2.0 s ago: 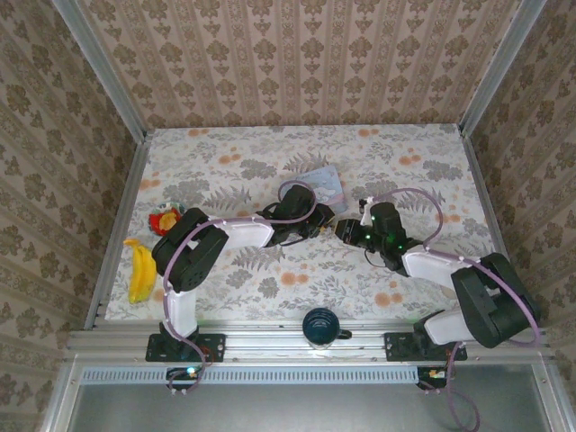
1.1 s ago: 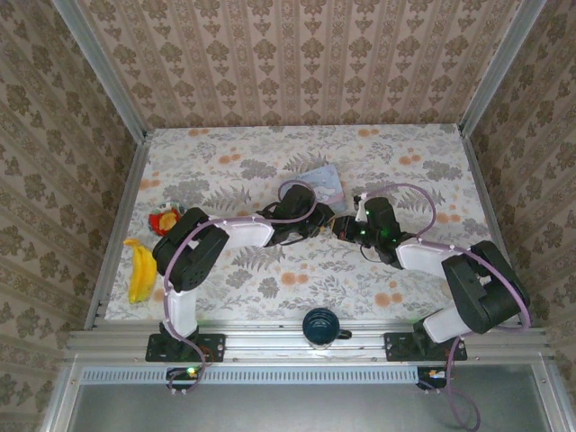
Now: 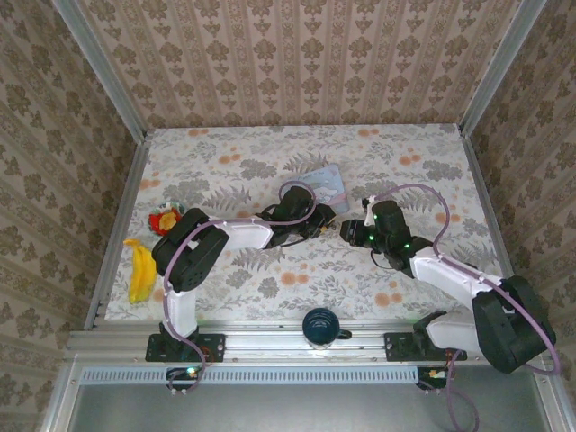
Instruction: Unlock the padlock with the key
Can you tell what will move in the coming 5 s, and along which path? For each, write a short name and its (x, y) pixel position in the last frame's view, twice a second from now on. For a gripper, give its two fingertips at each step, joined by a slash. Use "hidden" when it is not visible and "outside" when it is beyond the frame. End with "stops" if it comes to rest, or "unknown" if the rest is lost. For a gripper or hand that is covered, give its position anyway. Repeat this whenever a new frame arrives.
robot's left gripper: (329, 224)/(335, 217) (331, 223)/(336, 217) (331, 224)/(336, 217) (331, 223)/(336, 217) (331, 223)/(336, 217) (328, 222)/(333, 216) (325, 220)/(330, 214) (324, 219)/(330, 212) (328, 228)/(340, 209) (313, 234)/(329, 212) (290, 212)/(310, 195)
robot's right gripper: (342, 227)/(348, 228) (338, 228)/(342, 229) (336, 223)/(339, 224) (335, 223)/(337, 224) (333, 224)/(337, 225) (332, 224)/(332, 224) (330, 222)/(330, 222) (329, 220)/(329, 221) (328, 221)/(328, 221) (328, 223)/(328, 227) (331, 224)/(332, 231)

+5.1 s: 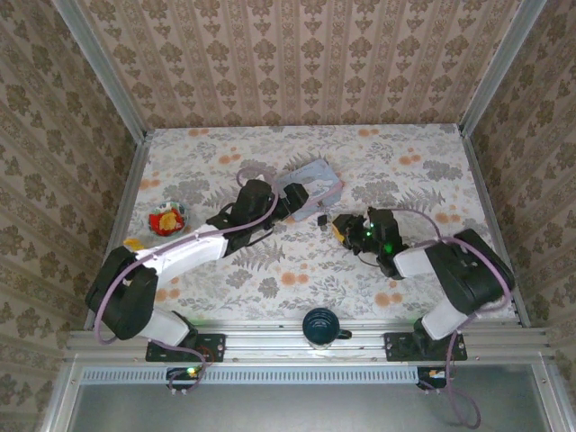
light blue cartoon tin box: (311, 189) (311, 189) (311, 189) (310, 189) (310, 188) (309, 188) (308, 187) (311, 188) (311, 187) (312, 187) (322, 194)
robot's left gripper: (283, 209)/(304, 193) (264, 188)/(296, 187) (256, 188)/(288, 192) (254, 189)/(285, 193) (251, 191)/(282, 196) (251, 194)/(281, 199) (251, 194)/(281, 199) (251, 194)/(281, 199) (251, 193)/(281, 198) (269, 177)/(301, 180) (282, 181)/(312, 190)
robot's right gripper: (332, 222)/(334, 228) (340, 215)/(347, 220) (335, 221)/(342, 224) (329, 218)/(337, 221) (326, 218)/(333, 221) (323, 220)/(330, 223) (321, 221)/(327, 223) (326, 218)/(327, 219) (324, 216)/(325, 216) (325, 217)/(325, 217) (330, 228)/(331, 229)

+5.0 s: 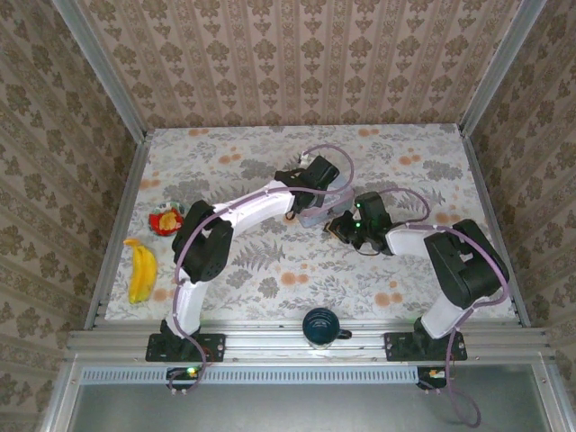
light blue cartoon tin box: (322, 194) (321, 195) (320, 195) (320, 195) (314, 197) (309, 198) stops
small black padlock: (328, 223) (328, 222) (330, 218) (331, 215) (337, 217) (343, 218) (348, 220) (339, 232) (334, 247) (324, 246) (326, 246)
small metal key: (329, 234) (328, 233) (330, 228) (331, 224) (336, 226) (341, 228) (346, 230) (338, 245) (334, 257) (325, 257) (327, 256)
robot's left gripper: (282, 181)/(312, 190) (279, 189)/(308, 195) (278, 189)/(308, 196) (278, 190)/(308, 196) (277, 191)/(306, 197) (259, 193)/(285, 195) (259, 191)/(282, 189) (270, 191)/(290, 188) (276, 190)/(298, 185) (256, 196)/(281, 189) (233, 206)/(258, 196)
robot's right gripper: (330, 228)/(331, 229) (330, 226)/(330, 227) (330, 222)/(331, 223) (333, 219)/(334, 220) (337, 217)/(337, 218) (346, 214)/(347, 214) (349, 226)/(350, 226) (341, 238)/(342, 239) (336, 252)/(337, 252) (327, 251)/(327, 251) (327, 249)/(330, 251)

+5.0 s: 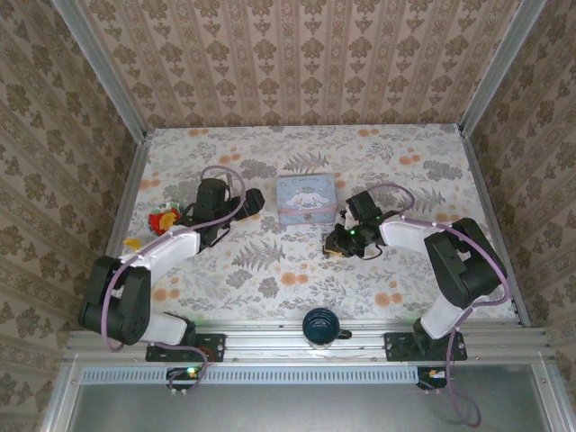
robot's left gripper: (233, 206)/(258, 196) (218, 211)/(243, 200) (203, 210)/(230, 199) (177, 221)/(208, 212) (166, 224)/(199, 217) (159, 220)/(191, 215) (179, 210)/(210, 212) (185, 207)/(215, 211) (177, 200)/(207, 202) stops
robot's right gripper: (327, 249)/(330, 251) (333, 248)/(340, 251) (340, 231)/(353, 234) (359, 209)/(391, 215) (386, 213)/(421, 218) (396, 212)/(432, 218) (397, 208)/(432, 213) (399, 204)/(434, 210) (395, 207)/(428, 211) (398, 201)/(430, 206) (384, 196)/(414, 195)

